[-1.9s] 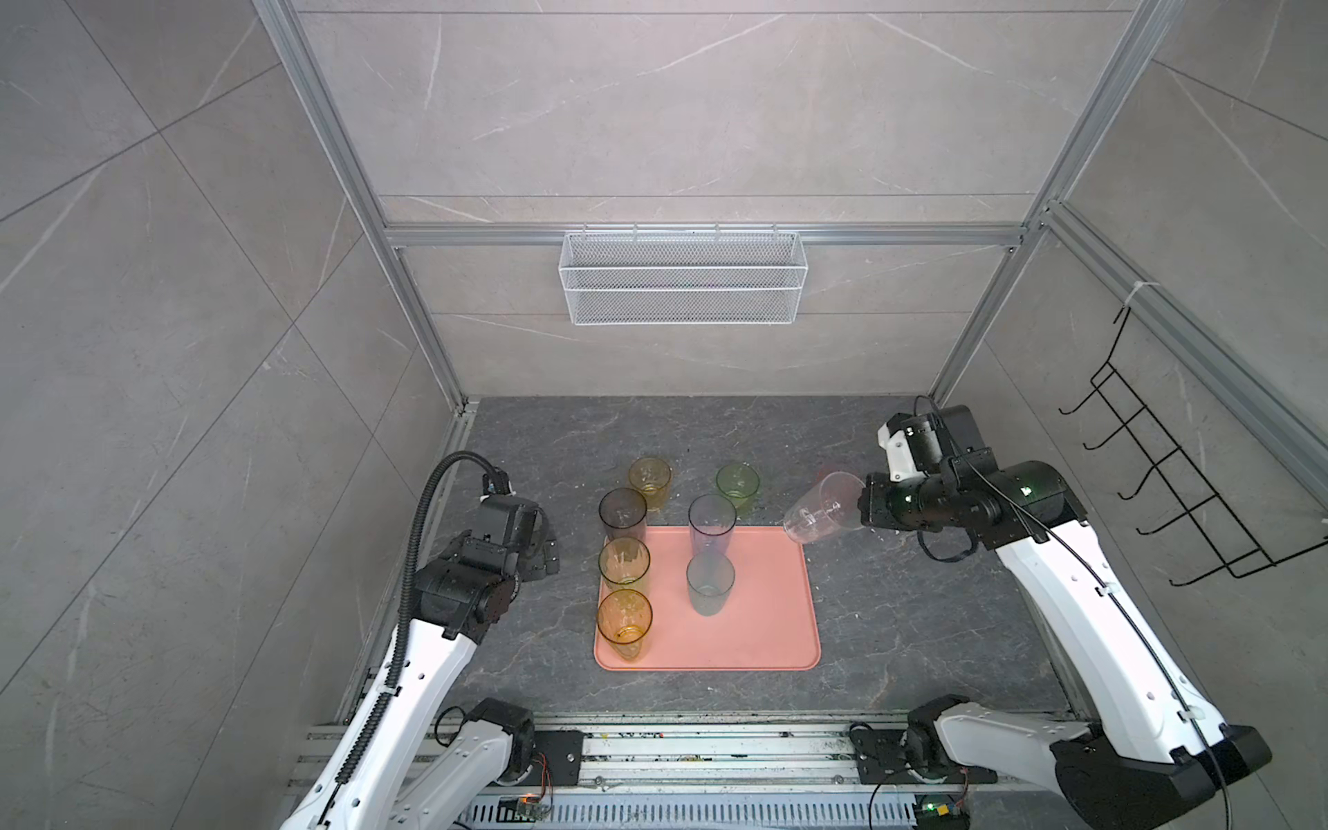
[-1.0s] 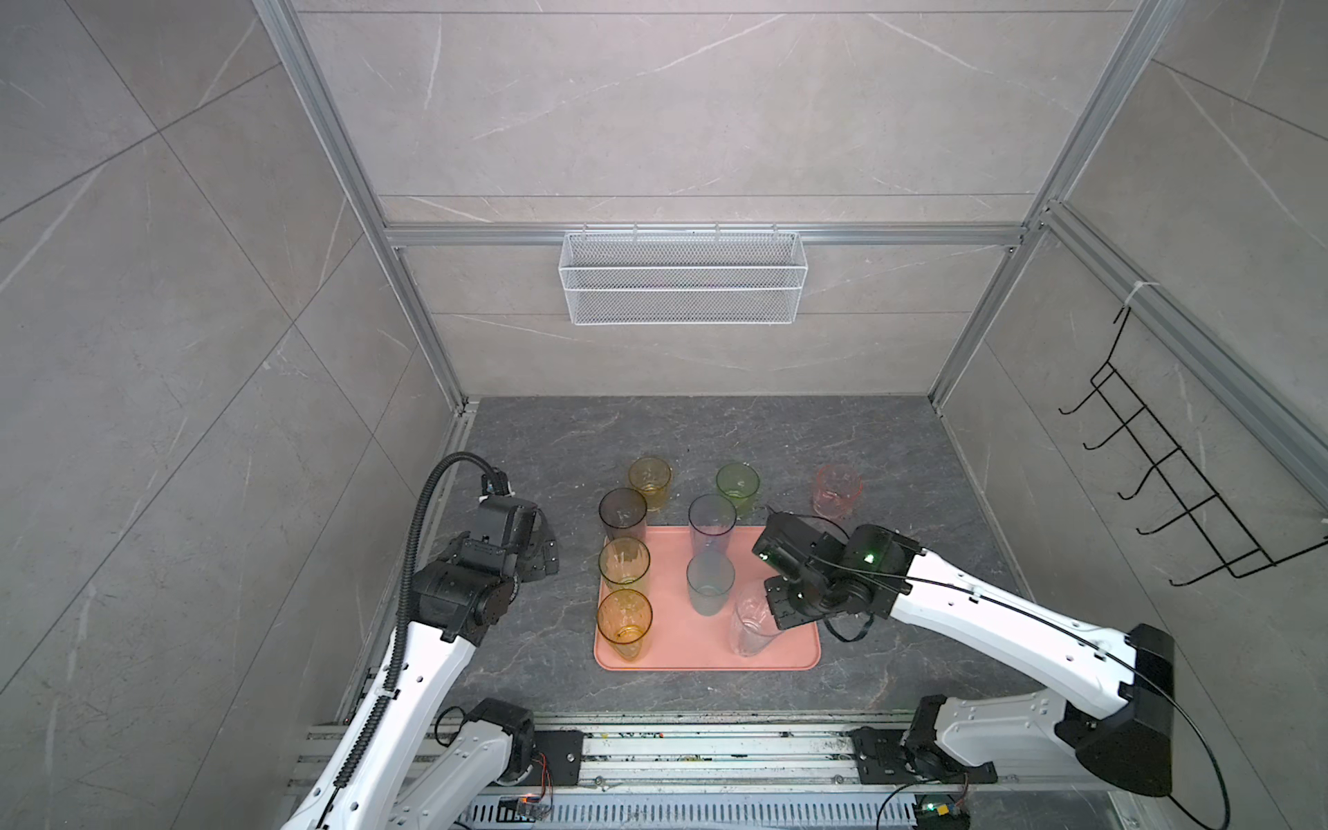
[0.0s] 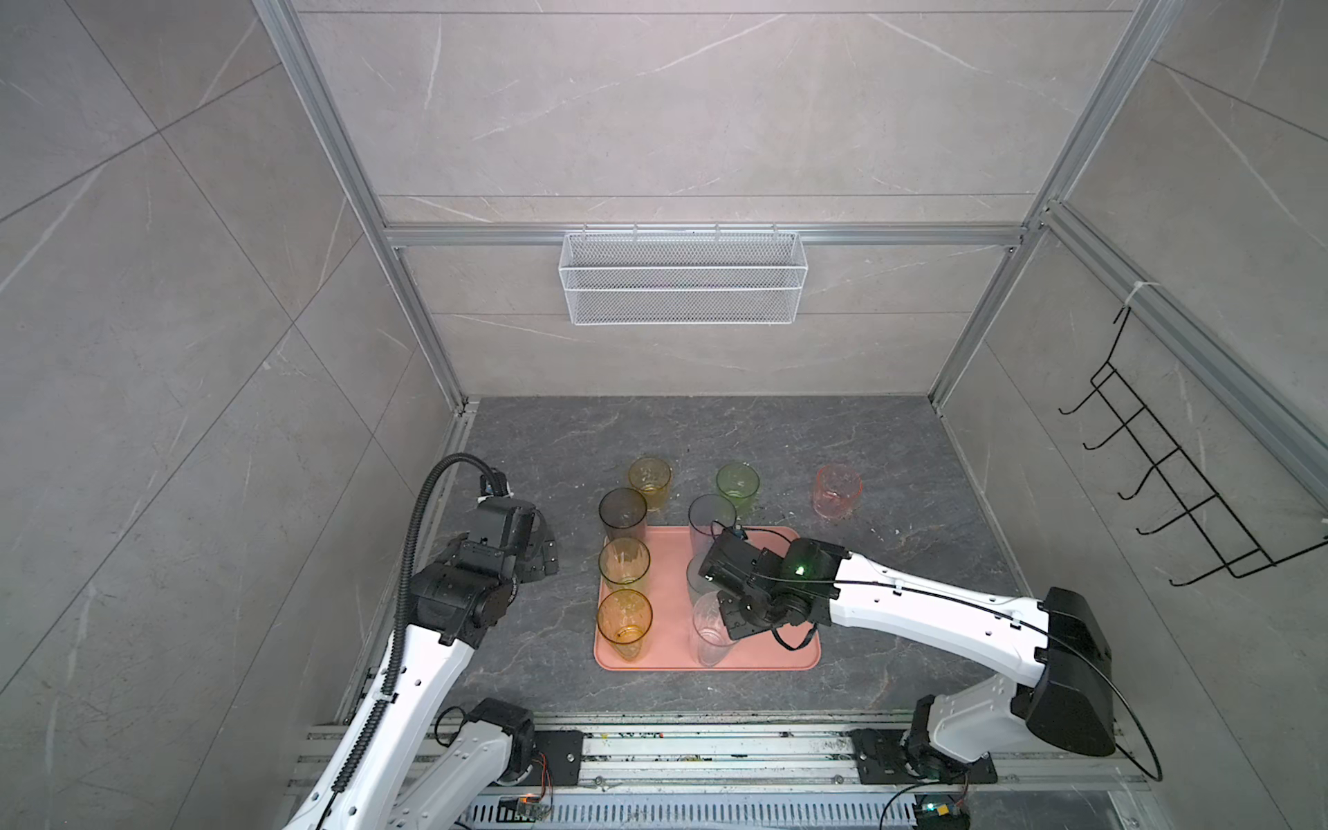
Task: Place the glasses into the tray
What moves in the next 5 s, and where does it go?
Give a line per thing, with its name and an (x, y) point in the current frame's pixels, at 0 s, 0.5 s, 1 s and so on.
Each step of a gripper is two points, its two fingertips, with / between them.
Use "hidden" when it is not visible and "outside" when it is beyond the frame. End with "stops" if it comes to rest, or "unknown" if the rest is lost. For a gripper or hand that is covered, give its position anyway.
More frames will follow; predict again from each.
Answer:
robot's right gripper: (739, 614)/(742, 613) (735, 612)/(739, 611) (735, 612)/(738, 610) (733, 613)/(743, 610) (724, 586)/(747, 579) (728, 499)/(758, 492) (723, 433)/(753, 428) (684, 434)/(710, 430) (665, 452)/(689, 449) (658, 456)/(682, 453) (655, 465)/(674, 463)

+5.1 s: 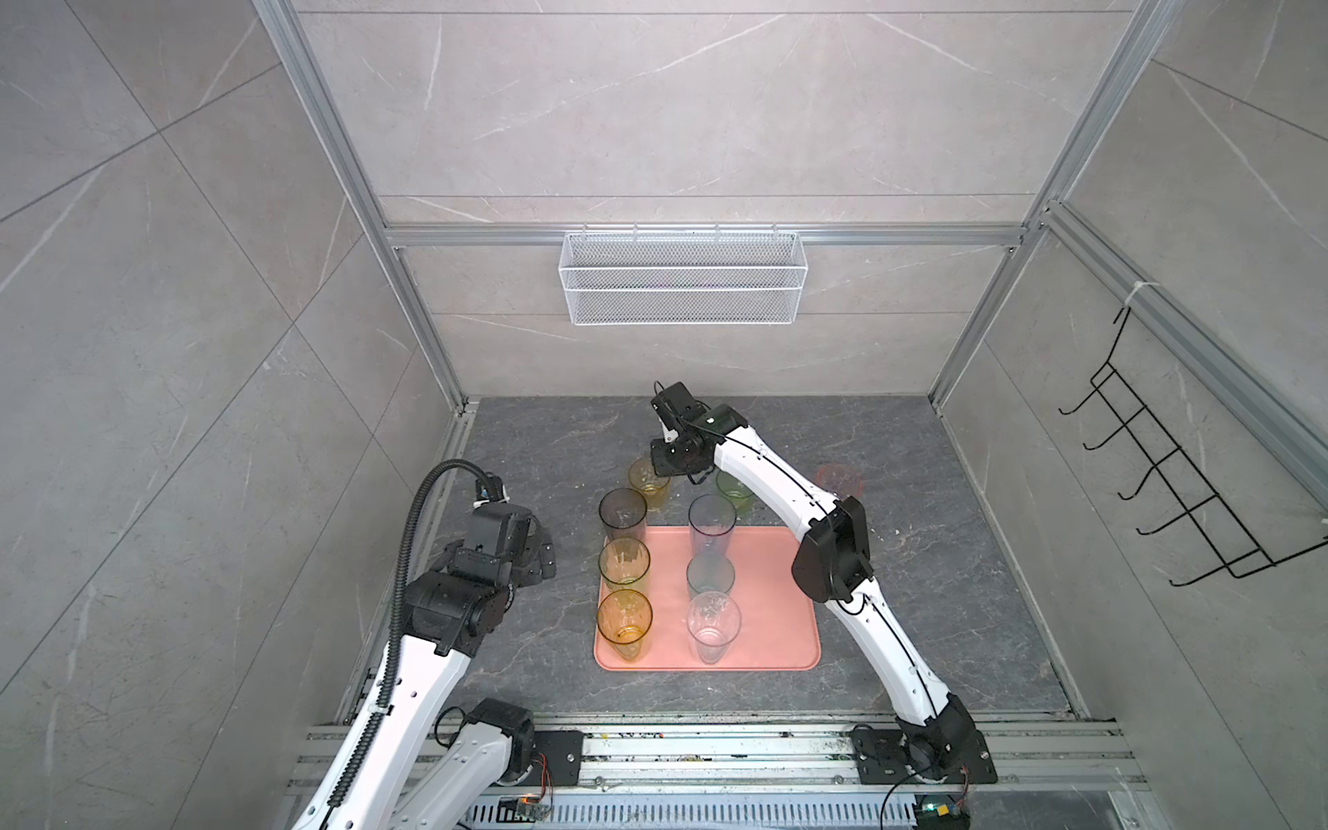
short amber glass: (650, 481) (650, 481) (645, 481) (641, 477) (645, 472) (664, 438) (711, 429) (759, 445) (776, 483) (786, 525) (780, 529)
robot's right gripper: (656, 467)/(674, 465) (658, 469)/(669, 468) (658, 466)/(664, 465) (660, 465)/(662, 465) (665, 463)/(667, 463) (684, 425)/(685, 425) (737, 419)/(739, 419) (793, 436)/(794, 436) (813, 472)/(814, 472) (812, 518)/(814, 518) (802, 524)/(804, 524)

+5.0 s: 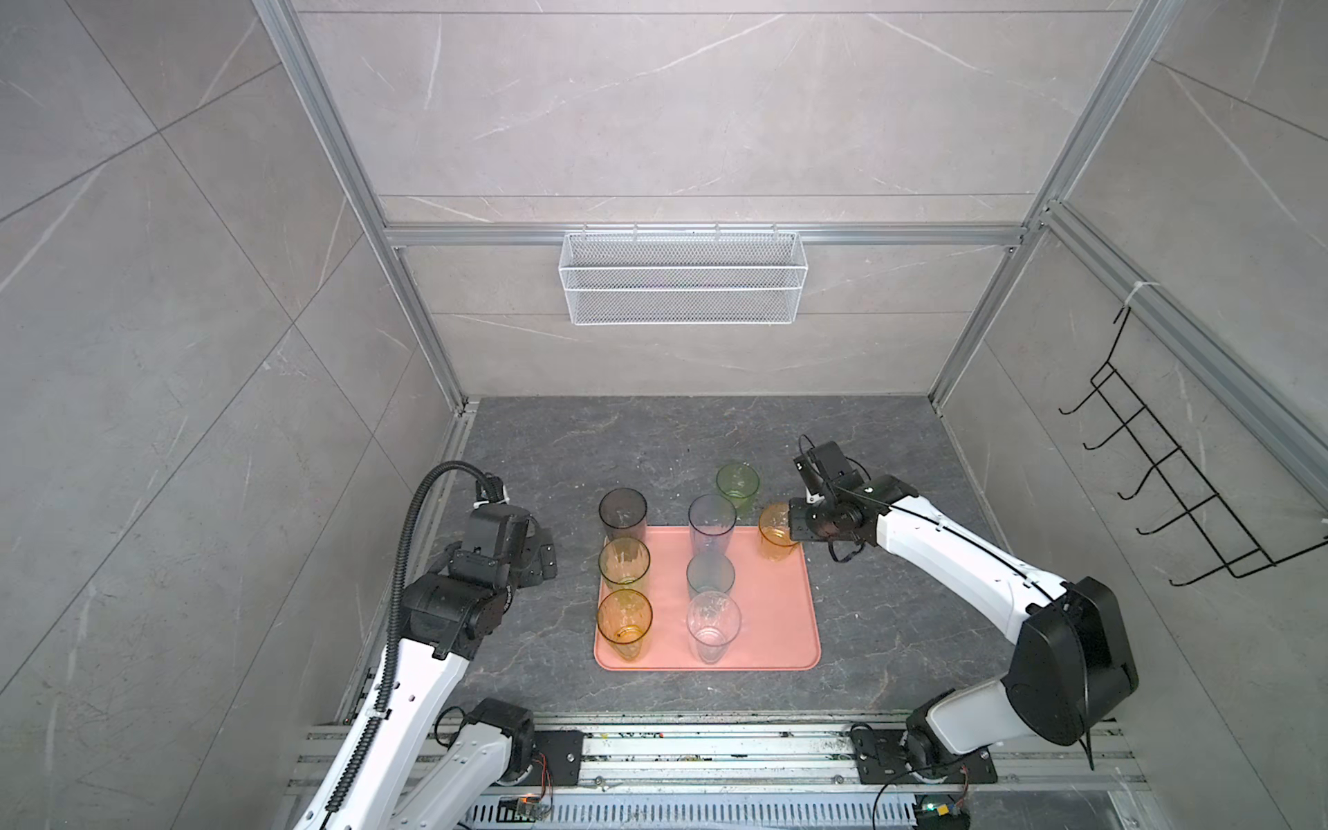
robot's right gripper: (803, 524)/(805, 524) (801, 528)/(802, 528) (798, 526)/(800, 526) (792, 527)/(807, 528) (790, 496)/(813, 497) (770, 470)/(795, 471) (752, 469)/(779, 471) (742, 472)/(768, 474) (741, 478)/(761, 480) (743, 484)/(751, 485) (745, 484)/(747, 484)

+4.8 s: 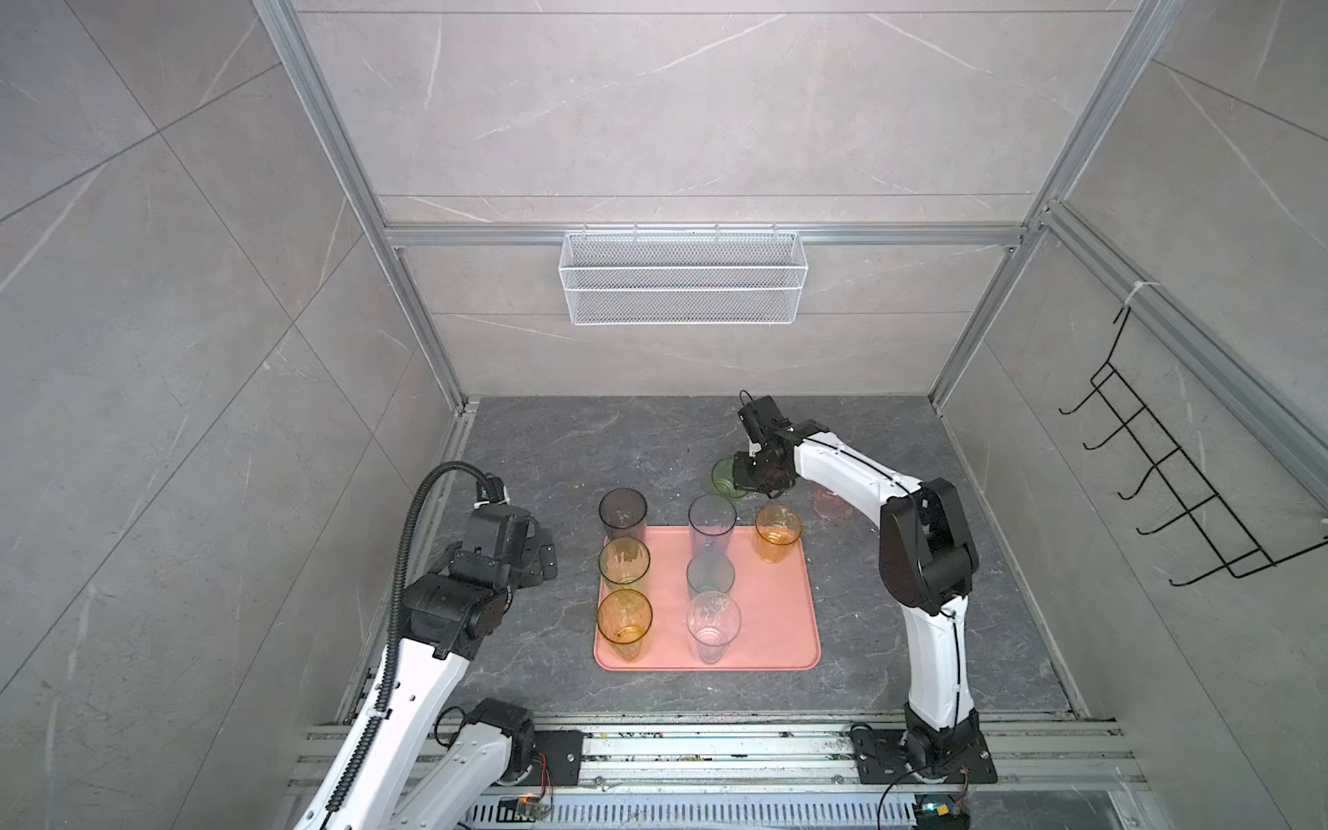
short green glass: (733, 481) (744, 466) (756, 450) (768, 472) (782, 502) (779, 544) (775, 564) (777, 570) stops
robot's right gripper: (745, 484)/(747, 484) (750, 483)/(752, 483) (772, 452)/(774, 452) (791, 464)/(793, 464) (803, 499)/(806, 499) (802, 548)/(805, 548) (793, 562)/(796, 561) (795, 571)/(798, 571) stops

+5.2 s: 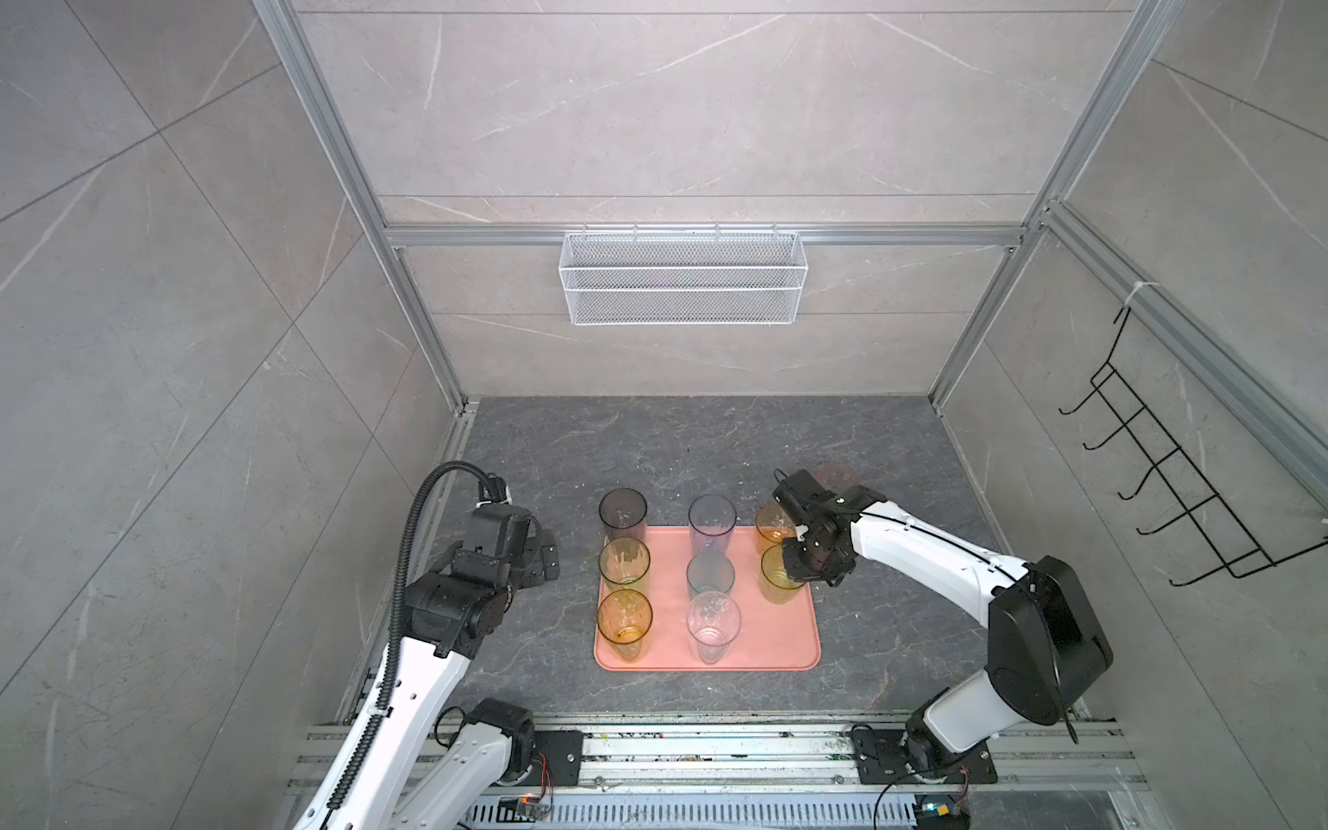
robot's right gripper: (800, 573)/(810, 572) (798, 552)/(815, 551) (804, 512)/(830, 512) (815, 483)/(844, 487) (828, 474)/(859, 483) (841, 479)/(869, 492) (846, 488)/(868, 500) (844, 492)/(861, 502) (847, 495)/(859, 502) (849, 496)/(857, 500) (859, 495)/(861, 496)

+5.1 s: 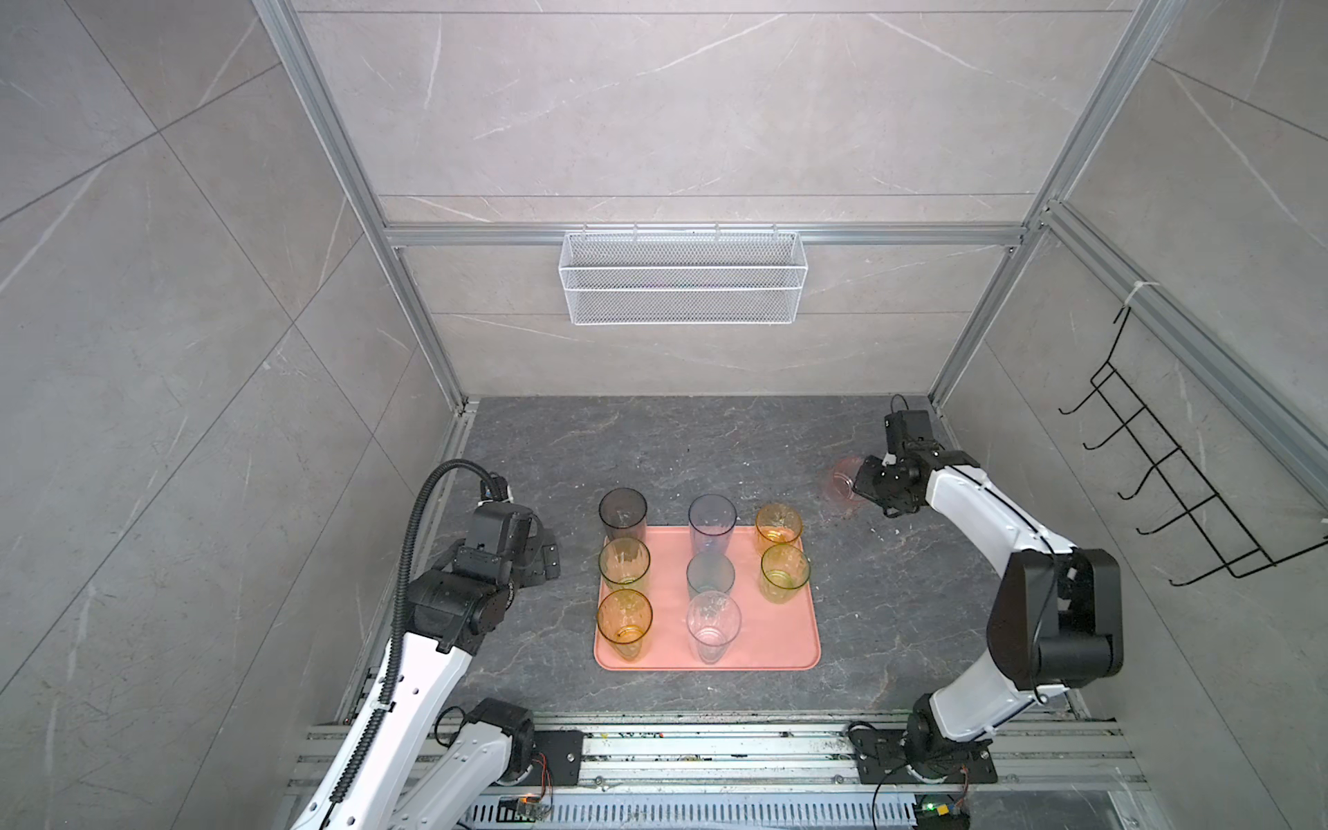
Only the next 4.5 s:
short pink glass: (844, 486) (860, 486) (861, 514) (857, 554) (840, 598) (815, 620) (798, 630) stops
robot's right gripper: (867, 490)/(869, 491) (884, 492)/(886, 492) (889, 522)/(891, 523) (886, 561)/(889, 562) (871, 600)/(873, 601) (835, 625)/(837, 625) (816, 633)/(818, 633) (814, 632)/(816, 632) (809, 633)/(818, 633) (789, 601)/(816, 600)

